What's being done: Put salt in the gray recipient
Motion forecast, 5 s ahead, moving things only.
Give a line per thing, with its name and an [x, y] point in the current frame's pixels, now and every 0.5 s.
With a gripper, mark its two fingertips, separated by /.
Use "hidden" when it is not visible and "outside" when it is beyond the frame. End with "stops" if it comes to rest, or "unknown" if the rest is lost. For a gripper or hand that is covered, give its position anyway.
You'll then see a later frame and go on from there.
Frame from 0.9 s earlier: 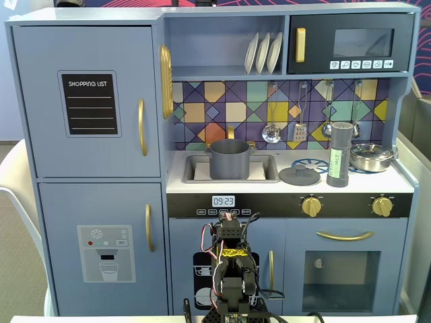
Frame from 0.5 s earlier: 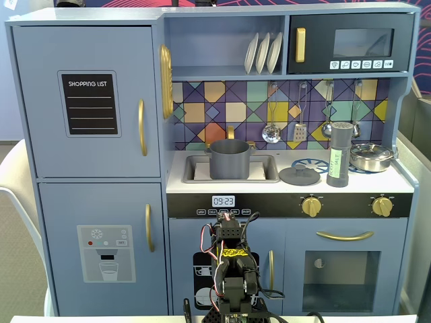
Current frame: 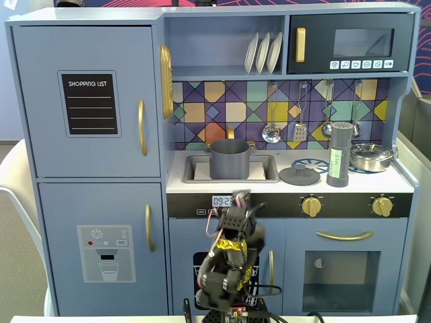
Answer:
gray salt shaker with green label: [339, 155] [339, 155] [339, 155] [339, 155] [339, 155] [341, 154] [290, 130] [236, 108] [216, 104] [213, 98] [216, 101]
black robot gripper: [256, 223]/[251, 222] [302, 184]/[296, 182] [325, 170]/[318, 168] [345, 159]/[325, 157] [355, 150]/[331, 145] [356, 147]/[333, 143] [299, 118]/[288, 132] [247, 97]/[233, 118] [228, 100]/[205, 110] [224, 94]/[201, 104] [227, 97]/[204, 107]

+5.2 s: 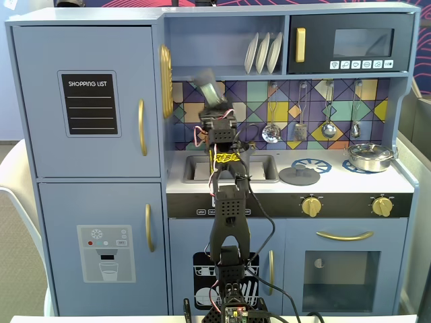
gray salt shaker with green label: [217, 102] [267, 112] [318, 122] [336, 140] [341, 152] stops
black robot gripper: [228, 99]/[205, 108] [281, 108]/[257, 112] [333, 117]/[309, 116] [351, 135]/[327, 132] [356, 145]/[332, 142] [356, 149]/[332, 146] [356, 152]/[331, 147] [355, 154]/[330, 149] [307, 180]/[290, 177] [260, 205]/[251, 204] [231, 220]/[227, 220]

